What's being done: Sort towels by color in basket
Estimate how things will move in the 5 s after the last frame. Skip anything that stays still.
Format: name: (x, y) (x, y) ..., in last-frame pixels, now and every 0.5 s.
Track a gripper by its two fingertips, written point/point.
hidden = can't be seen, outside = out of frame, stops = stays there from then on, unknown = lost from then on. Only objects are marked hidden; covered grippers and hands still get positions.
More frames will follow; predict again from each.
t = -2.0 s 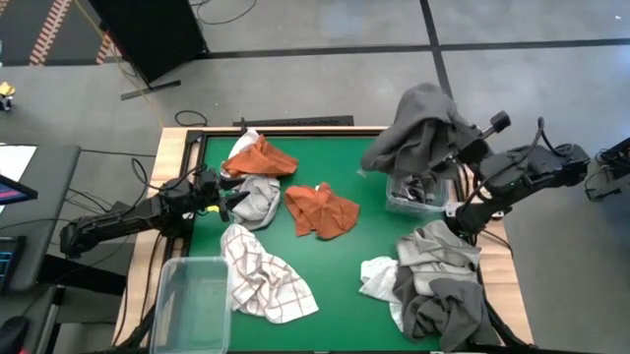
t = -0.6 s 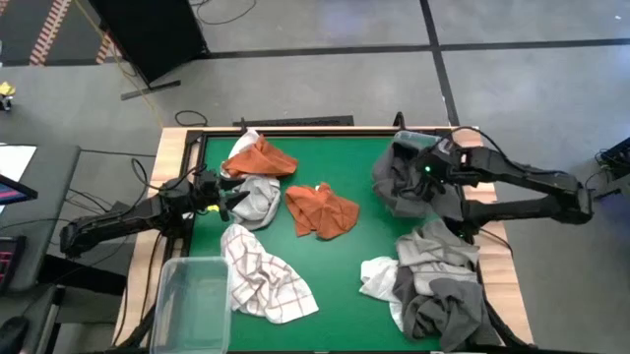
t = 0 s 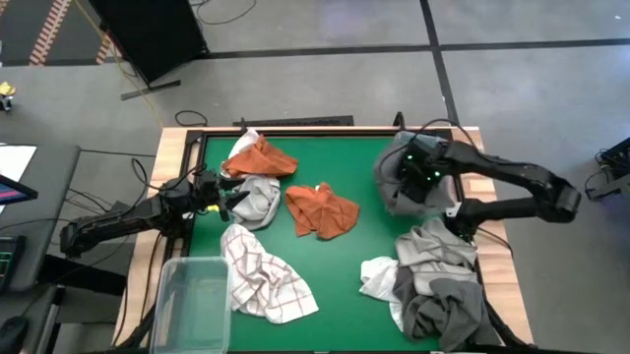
dark gray towel: (411, 181) (411, 182) (411, 182) (411, 182) (412, 183) (414, 182) (415, 181) (416, 176) (421, 176) (433, 182) (428, 182)
robot's right gripper: (417, 185)/(418, 183) (417, 199)/(421, 193) (414, 183)/(424, 171) (381, 176)/(387, 160) (378, 186)/(382, 169) (389, 174)/(389, 169) (397, 160)/(397, 160) (410, 156)/(410, 155) (420, 152)/(420, 151) (435, 164)/(436, 163) (429, 177)/(429, 177)

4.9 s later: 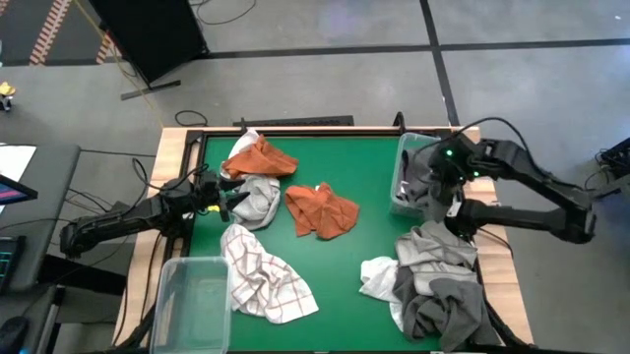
robot's left gripper: (246, 181)/(250, 191) (246, 181)/(250, 191) (246, 181)/(250, 191) (246, 181)/(250, 191) (246, 181)/(250, 191) (246, 181)/(250, 191) (246, 182)/(250, 192) (249, 187)/(251, 199) (257, 182)/(256, 198) (296, 192)/(294, 209) (319, 205)/(318, 221)
robot's right gripper: (432, 177)/(432, 176) (423, 187)/(423, 187) (422, 198)/(423, 196) (417, 190)/(422, 182) (414, 176)/(422, 165) (410, 187)/(415, 175) (406, 237)/(407, 222) (382, 263)/(382, 246) (368, 274)/(368, 257) (372, 284)/(371, 266) (376, 289)/(376, 271)

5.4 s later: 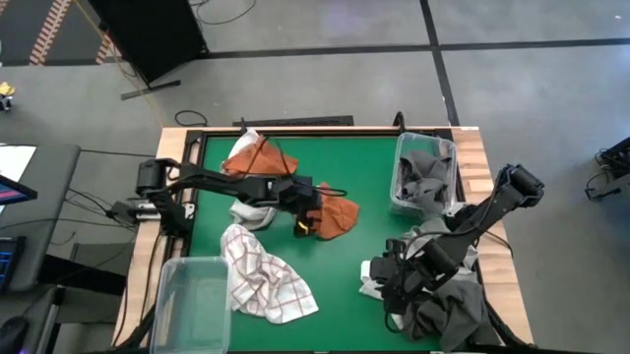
orange towel: (321, 210) (321, 210) (321, 210) (321, 207) (323, 210) (345, 188) (405, 162) (421, 164) (425, 168) stops
robot's left gripper: (323, 204)/(322, 219) (309, 192)/(309, 209) (280, 206)/(278, 224) (273, 236)/(268, 254) (269, 245)/(264, 264) (269, 243)/(264, 261) (272, 243)/(266, 262) (273, 243)/(267, 262) (273, 243)/(267, 262) (273, 243)/(267, 262) (266, 245)/(260, 263)
robot's right gripper: (376, 290)/(377, 273) (351, 261)/(354, 243) (325, 225)/(326, 210) (320, 215)/(320, 201) (326, 215)/(326, 214) (347, 187)/(348, 186) (412, 158)/(413, 157) (432, 159)/(433, 159) (423, 174)/(425, 173) (422, 181)/(424, 180) (408, 179)/(418, 173)

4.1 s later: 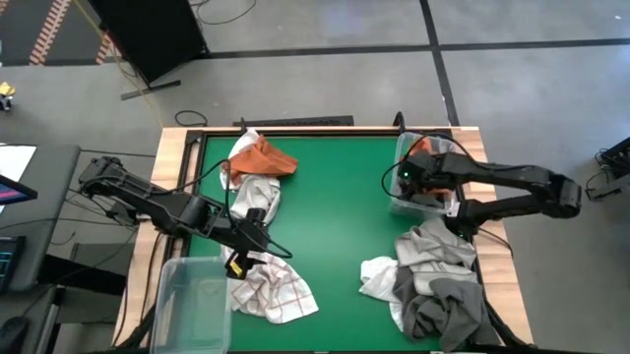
white plaid towel: (264, 279) (264, 279) (264, 279) (265, 279) (268, 279) (277, 279) (289, 268) (281, 246) (240, 246) (204, 275) (200, 292)
robot's left gripper: (273, 243)/(267, 262) (273, 243)/(267, 262) (264, 246)/(258, 265) (263, 256)/(255, 276) (262, 262)/(252, 281) (276, 262)/(269, 275) (282, 255)/(281, 257) (283, 233)/(283, 234) (234, 227)/(234, 229) (192, 258)/(192, 260) (181, 272)/(180, 274)
robot's right gripper: (421, 177)/(423, 176) (421, 181)/(423, 180) (406, 177)/(417, 171) (393, 170)/(405, 162) (386, 169)/(397, 159) (385, 169)/(396, 159) (383, 168)/(394, 158) (380, 164)/(391, 153) (378, 164)/(389, 153) stops

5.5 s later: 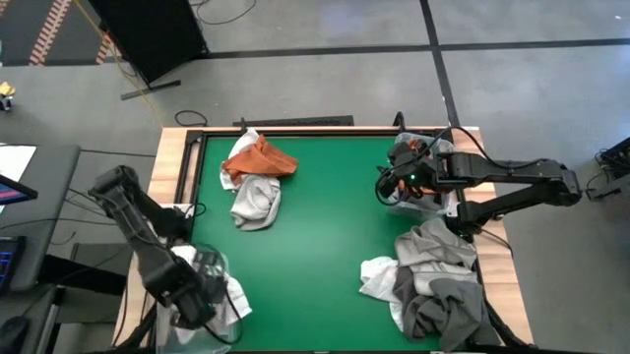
white plaid towel: (205, 296) (210, 300) (215, 303) stops
light gray towel: (256, 202) (256, 202) (256, 202) (256, 202) (256, 202) (256, 202) (256, 202) (255, 203) (258, 205) (264, 207) (265, 211)
clear plastic bin: (196, 305) (203, 304) (210, 304) stops
robot's left gripper: (207, 291)/(206, 294) (222, 304)/(220, 306) (231, 300)/(227, 308) (224, 284)/(218, 304) (233, 219)/(233, 238) (248, 201)/(249, 218) (257, 189)/(259, 205) (259, 198)/(263, 216) (261, 204)/(262, 216) (273, 213)/(273, 215) (262, 205)/(262, 208)
robot's right gripper: (376, 168)/(387, 157) (374, 170)/(385, 159) (374, 173)/(384, 161) (373, 172)/(383, 161) (373, 173)/(383, 161) (366, 180)/(376, 167) (358, 189)/(366, 175) (355, 190)/(364, 176) stops

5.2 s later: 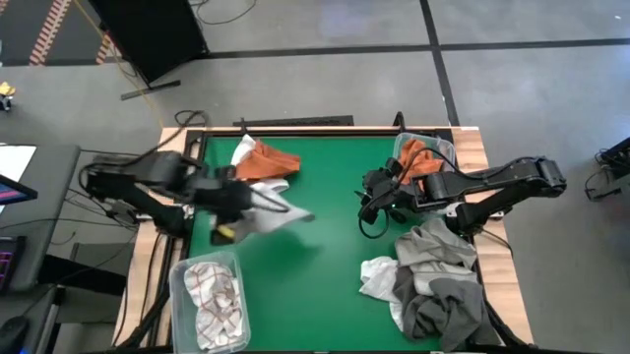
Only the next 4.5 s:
light gray towel: (264, 213) (212, 247) (196, 270) (192, 280) (203, 289) (222, 297) stops
robot's left gripper: (246, 212)/(245, 214) (203, 248)/(202, 251) (179, 271)/(178, 274) (177, 285)/(176, 288) (195, 292)/(194, 295) (216, 288)/(215, 290) (219, 286)/(218, 288) (223, 282)/(222, 286) (223, 279)/(219, 295) (240, 252)/(236, 269)

